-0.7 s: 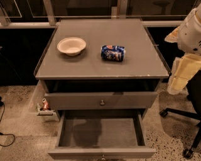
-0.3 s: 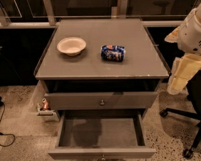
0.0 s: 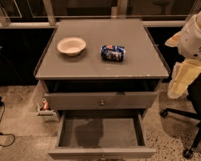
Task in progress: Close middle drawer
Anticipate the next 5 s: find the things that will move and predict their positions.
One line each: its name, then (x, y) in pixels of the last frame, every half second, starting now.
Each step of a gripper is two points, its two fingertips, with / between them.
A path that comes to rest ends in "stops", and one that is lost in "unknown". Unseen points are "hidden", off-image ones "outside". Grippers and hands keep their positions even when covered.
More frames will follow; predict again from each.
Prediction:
robot gripper with yellow fingers: (166, 44)/(171, 97) (160, 65)/(167, 117) (156, 83)/(162, 124) (154, 100)/(157, 124) (152, 116)/(152, 124) (145, 134)/(146, 139) (139, 147)/(139, 151) (134, 153)/(135, 157) (134, 155)/(135, 158) (133, 156)/(134, 159) (131, 156)/(131, 159)

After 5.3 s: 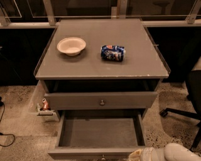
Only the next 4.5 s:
gray wooden drawer with metal knob: (102, 134) (102, 134) (102, 134) (102, 134) (102, 129) (101, 121) (101, 120) (101, 117) (101, 114) (101, 114)
robot gripper with yellow fingers: (129, 156)/(129, 160) (127, 158)/(127, 160) (127, 158)/(127, 160) (127, 156)/(126, 160) (128, 147)/(126, 160) (124, 136)/(123, 151) (122, 135)/(122, 138) (124, 133)/(124, 135) (126, 130)/(126, 133) (126, 130)/(126, 133)

